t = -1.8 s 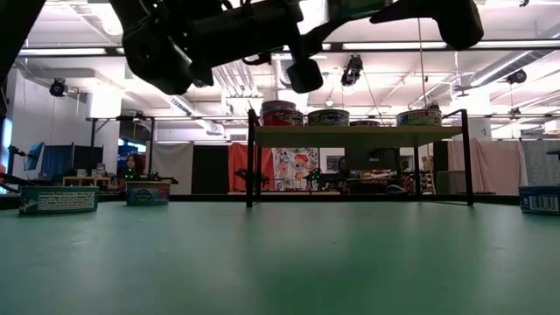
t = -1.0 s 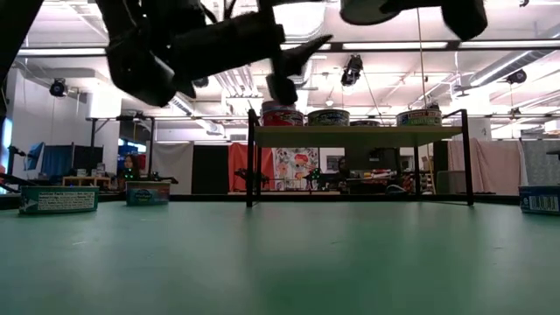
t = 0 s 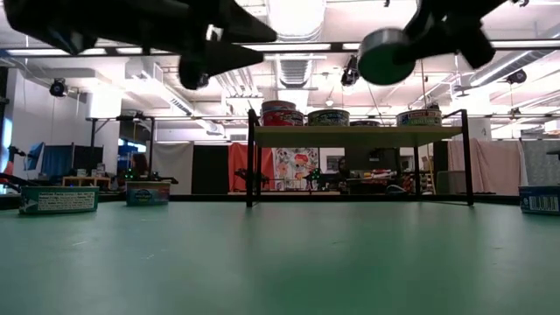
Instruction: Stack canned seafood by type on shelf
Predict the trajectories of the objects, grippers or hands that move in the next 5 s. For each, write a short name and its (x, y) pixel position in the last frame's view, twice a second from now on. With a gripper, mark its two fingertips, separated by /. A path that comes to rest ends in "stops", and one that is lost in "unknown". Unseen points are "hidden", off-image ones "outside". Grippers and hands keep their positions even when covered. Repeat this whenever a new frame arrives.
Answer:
light blue seafood can: (386, 56) (379, 87) (379, 91) (378, 96) (378, 101) (378, 106) stops
robot's left gripper: (264, 56)/(276, 38) (249, 59)/(262, 48) (231, 66)/(246, 63) (192, 44)/(209, 47) (185, 37)/(201, 41) stops
robot's right gripper: (394, 60)/(392, 51) (384, 93)/(382, 82) (383, 97)/(381, 86) (383, 102)/(381, 92) (383, 108)/(381, 98) (382, 110)/(380, 101) (382, 113)/(380, 103) stops

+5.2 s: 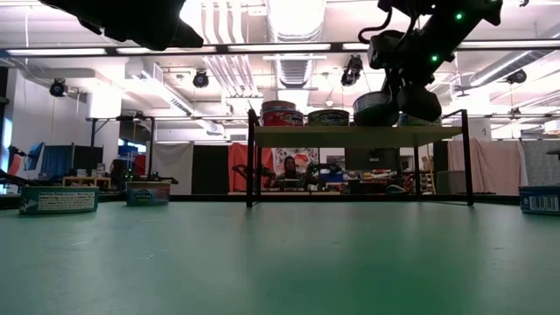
robot's right gripper: (381, 118)/(378, 109) (377, 117)/(375, 108) (378, 119)/(376, 110) (378, 119)/(376, 110) (378, 121)/(376, 109) (378, 123)/(376, 106) (379, 120)/(379, 103) (381, 123)/(382, 106) (381, 123)/(383, 106) (381, 125)/(387, 111) (387, 117)/(393, 108)

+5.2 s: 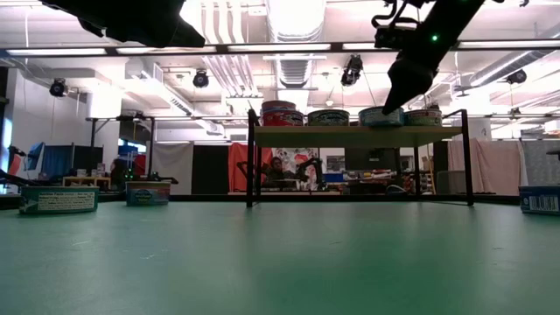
robot's left gripper: (186, 40)/(203, 42) (186, 39)/(203, 42) (186, 39)/(203, 42) (188, 38)/(205, 39) (193, 31)/(210, 30) (193, 30)/(210, 30) (193, 30)/(210, 30) (193, 30)/(210, 30) (205, 30)/(220, 26) (211, 28)/(225, 21) (213, 28)/(227, 18)
robot's right gripper: (385, 114)/(391, 104) (383, 112)/(385, 105) (375, 106)/(376, 102) (368, 87)/(368, 87) (386, 107)/(386, 107) (386, 114)/(386, 114) (385, 114)/(385, 114) (384, 94)/(384, 94) (381, 77)/(381, 77) (388, 51)/(388, 51) (397, 57)/(397, 57)

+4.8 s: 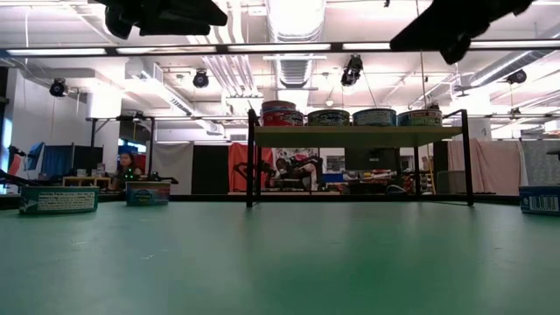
red tuna can: hidden hidden hidden hidden hidden hidden hidden (494, 211) (472, 210) (450, 209) (444, 209)
robot's left gripper: (211, 28)/(225, 20) (219, 28)/(231, 13) (251, 26)/(258, 8) (269, 35)/(278, 26) (269, 38)/(278, 29) (266, 39)/(276, 32) (257, 51)/(265, 48) (254, 53)/(263, 50) (257, 56)/(267, 48) (304, 63)/(317, 56) (340, 80)/(357, 75)
robot's right gripper: (390, 47)/(390, 48) (403, 69)/(403, 69) (446, 55)/(446, 55) outside outside outside outside (470, 188)/(470, 188) (419, 119)/(419, 119) (487, 70)/(487, 70) (516, 116)/(516, 116)

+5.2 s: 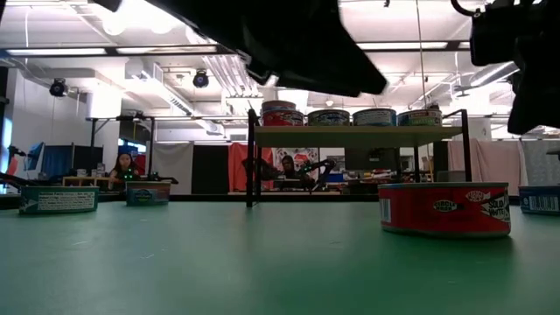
red tuna can: (444, 209) (444, 209) (444, 209) (444, 209) (444, 209) (427, 208) (417, 207) (409, 189) (404, 178) stops
robot's left gripper: (362, 87)/(383, 83) (385, 119)/(406, 124) (395, 136)/(409, 141) (421, 148)/(436, 153) (409, 174)/(414, 177) (406, 182)/(407, 183) (407, 185)/(408, 186) (401, 198)/(401, 199) (400, 201)/(400, 201) (401, 199)/(401, 199) (402, 196)/(402, 197)
robot's right gripper: (519, 128)/(519, 129) (515, 139)/(515, 147) (506, 147)/(505, 175) (501, 148)/(497, 187) (480, 153)/(479, 187) (476, 161)/(477, 199) (451, 169)/(457, 201) (441, 147)/(444, 188) (436, 133)/(428, 173) (426, 128)/(419, 167) (406, 168)/(401, 193)

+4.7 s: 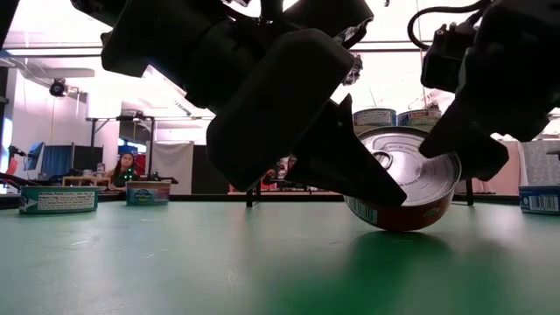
red tuna can: (402, 179) (403, 177) (375, 134) (346, 91) (318, 48) (311, 49) (303, 50) (297, 47) (297, 44) (292, 42) (282, 41)
robot's left gripper: (401, 198)/(402, 198) (406, 186)/(407, 187) (333, 71)/(339, 75) (271, 8)/outside (248, 33)/(254, 17) (263, 40)/(270, 20) (268, 50)/(274, 31) (277, 53)/(283, 35) (281, 48)/(284, 32) (281, 45)/(283, 33) (264, 45)/(267, 30)
robot's right gripper: (422, 155)/(415, 186) (405, 165)/(402, 183) (401, 104)/(398, 121) (354, 55)/(353, 71) (324, 43)/(323, 58) (311, 52)/(309, 64) (308, 56)/(306, 67) (305, 43)/(302, 54) (304, 39)/(302, 51) (306, 37)/(302, 54) (315, 37)/(313, 58)

